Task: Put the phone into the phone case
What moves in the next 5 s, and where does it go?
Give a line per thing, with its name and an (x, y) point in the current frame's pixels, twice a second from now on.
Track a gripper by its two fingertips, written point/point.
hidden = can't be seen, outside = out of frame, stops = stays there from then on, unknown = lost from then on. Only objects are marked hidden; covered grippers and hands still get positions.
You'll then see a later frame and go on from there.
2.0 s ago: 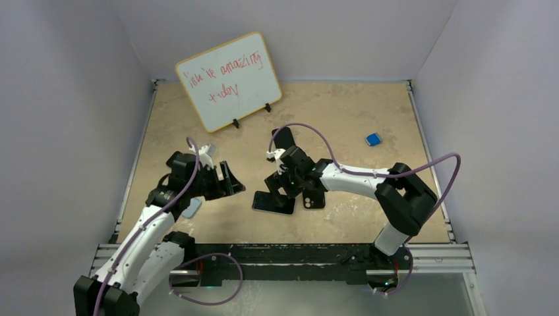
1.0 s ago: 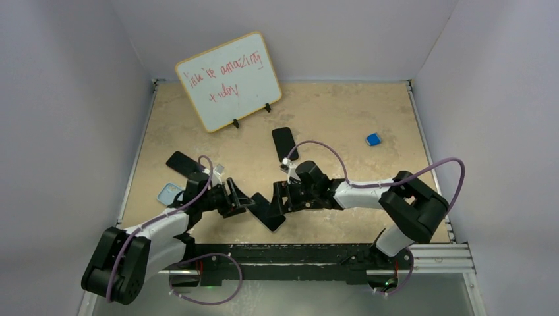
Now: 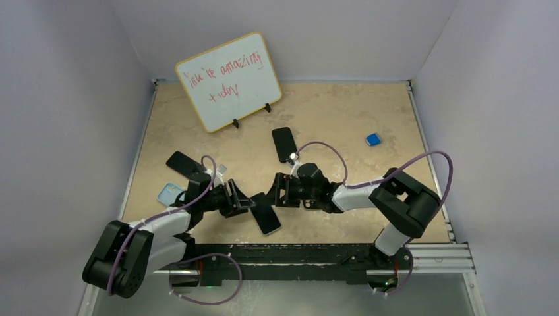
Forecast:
light blue phone with black screen: (265, 214) (262, 215) (262, 213) (248, 217) (251, 224) (251, 224) (251, 224) (251, 224) (252, 224) (253, 224) (258, 227)
robot's left gripper: (248, 209)/(255, 204) (250, 210)/(252, 208) (248, 210)/(251, 207) (250, 211)/(254, 208) (242, 198)/(252, 193) (232, 180)/(249, 178) (250, 185)/(268, 195) (258, 195)/(268, 215) (257, 204)/(265, 226) (260, 205)/(267, 229) (266, 208)/(272, 232)
robot's right gripper: (261, 203)/(275, 204) (255, 207)/(269, 208) (256, 200)/(265, 204) (249, 210)/(256, 213) (250, 210)/(268, 206) (257, 208)/(281, 205) (285, 197)/(305, 197) (302, 192)/(321, 190) (310, 190)/(328, 189) stops

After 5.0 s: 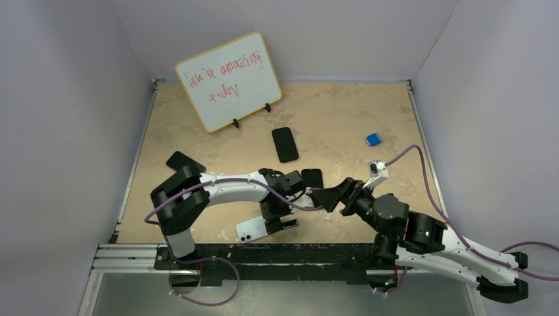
light blue phone with black screen: (258, 227) (259, 228) (261, 229) (261, 229) (261, 229) (259, 225) (262, 213) (265, 206) (272, 209) stops
robot's left gripper: (266, 208)/(272, 232) (268, 209)/(274, 234) (272, 209)/(277, 234) (275, 210)/(280, 236) (271, 212)/(275, 237) (271, 209)/(276, 230) (271, 194)/(279, 211) (268, 189)/(280, 202) (272, 192)/(286, 201) (275, 197)/(289, 202) (270, 192)/(287, 198)
robot's right gripper: (314, 191)/(332, 190) (314, 190)/(332, 190) (320, 187)/(337, 187) (323, 184)/(339, 185) (323, 184)/(340, 185) (323, 185)/(339, 186) (309, 199)/(324, 197) (289, 211)/(302, 211) (281, 208)/(290, 209) (278, 212)/(285, 214) (276, 212)/(276, 212)

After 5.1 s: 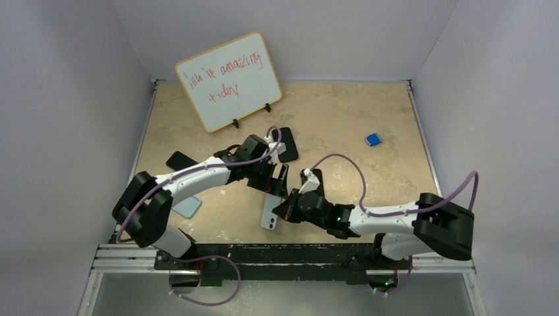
light blue phone with black screen: (272, 210) (294, 191) (306, 187) (312, 187) (313, 188) (313, 188) (313, 188) (311, 188) (307, 189) stops
robot's left gripper: (269, 189)/(288, 196) (261, 152)/(284, 162) (228, 169)/(253, 181) (223, 166)/(248, 177) (221, 165)/(247, 176) (239, 172)/(260, 180) (277, 180)/(287, 182) (294, 182)/(299, 182) (295, 186)/(299, 186) stops
robot's right gripper: (274, 211)/(274, 211) (296, 193)/(297, 193) (309, 184)/(309, 184) (316, 183)/(318, 183) (303, 187)/(317, 184) (307, 178)/(328, 179) (318, 181)/(333, 185) (313, 185)/(323, 188) (309, 189)/(317, 191) stops

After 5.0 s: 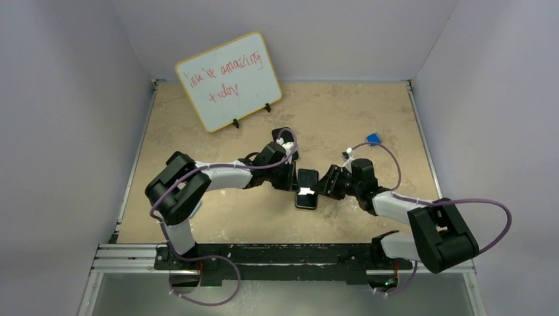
light blue phone with black screen: (307, 189) (308, 189) (305, 187) (303, 186) (302, 185) (302, 187) (301, 188) (299, 187) (298, 185) (295, 184) (294, 177)
black phone case: (307, 189) (308, 189) (305, 188) (303, 186) (302, 185) (302, 187) (301, 188) (299, 187) (298, 185) (295, 184) (294, 177)
robot's left gripper: (297, 188)/(300, 189) (300, 182)/(301, 183) (296, 183)/(297, 183) (294, 186)/(296, 186) (297, 191)/(299, 192) (277, 171)/(288, 177) (286, 169)/(289, 178) (289, 169)/(290, 170) (288, 166)/(292, 167) (286, 169)/(286, 168) (284, 161)/(290, 160)
robot's right gripper: (311, 188)/(317, 190) (310, 185)/(318, 188) (307, 181)/(314, 185) (302, 180)/(307, 183) (306, 186)/(307, 186) (305, 185)/(305, 186) (308, 189)/(308, 189) (305, 185)/(304, 186) (299, 183)/(299, 183) (295, 182)/(295, 183) (293, 176)/(293, 176)

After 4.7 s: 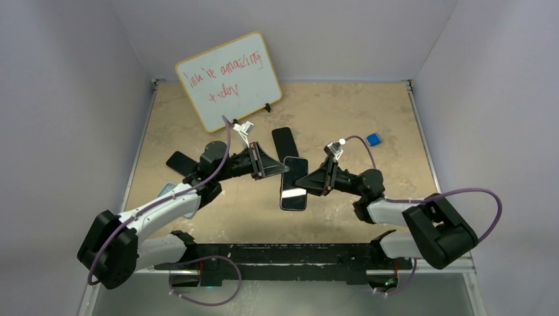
light blue phone with black screen: (294, 183) (293, 173) (292, 167) (291, 171) (292, 178) (292, 183) (292, 185) (292, 188) (291, 185) stops
black phone case: (294, 183) (293, 173) (292, 167) (291, 171) (292, 178) (292, 183) (292, 185) (292, 188) (291, 185) stops
robot's left gripper: (287, 168)/(288, 167) (283, 165)/(290, 165) (283, 176)/(284, 176) (283, 182)/(284, 183) (282, 185)/(283, 187) (280, 161)/(285, 166) (284, 157)/(288, 161) (284, 161)/(285, 161) (274, 161)/(282, 170) (279, 173)/(285, 180) (284, 180)/(285, 181)
robot's right gripper: (295, 182)/(293, 184) (294, 173)/(293, 173) (291, 165)/(291, 166) (294, 157)/(293, 158) (294, 155)/(294, 155) (293, 164)/(292, 164) (293, 168)/(292, 167) (289, 169)/(289, 169) (288, 166)/(289, 166) (290, 160)/(290, 160) (290, 163)/(290, 161)

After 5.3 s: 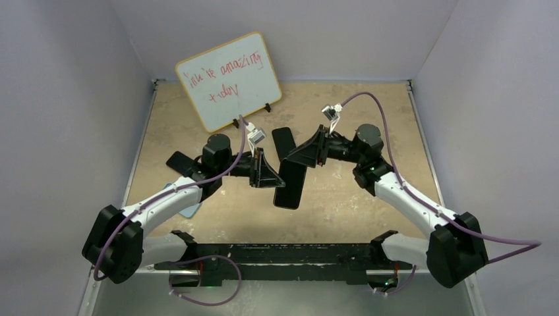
light blue phone with black screen: (291, 183) (291, 186) (288, 190) (277, 176) (266, 161) (257, 156) (254, 161) stops
black phone case: (291, 183) (291, 186) (288, 190) (277, 176) (266, 161) (257, 156) (254, 161) stops
robot's left gripper: (285, 182)/(285, 183) (284, 184)/(285, 186) (282, 187)/(283, 188) (278, 183)/(279, 183) (266, 159)/(268, 159) (254, 156)/(256, 155) (243, 162)/(252, 158) (239, 157)/(247, 154) (219, 147)/(226, 144) (219, 153)/(226, 150) (219, 155)/(227, 151)
robot's right gripper: (287, 157)/(289, 153) (284, 161)/(287, 156) (282, 165)/(282, 165) (279, 163)/(286, 157) (289, 155)/(309, 150) (291, 164)/(311, 160) (291, 164)/(310, 162) (289, 165)/(289, 165) (257, 159)/(257, 159) (253, 170)/(253, 170) (248, 167)/(248, 167)

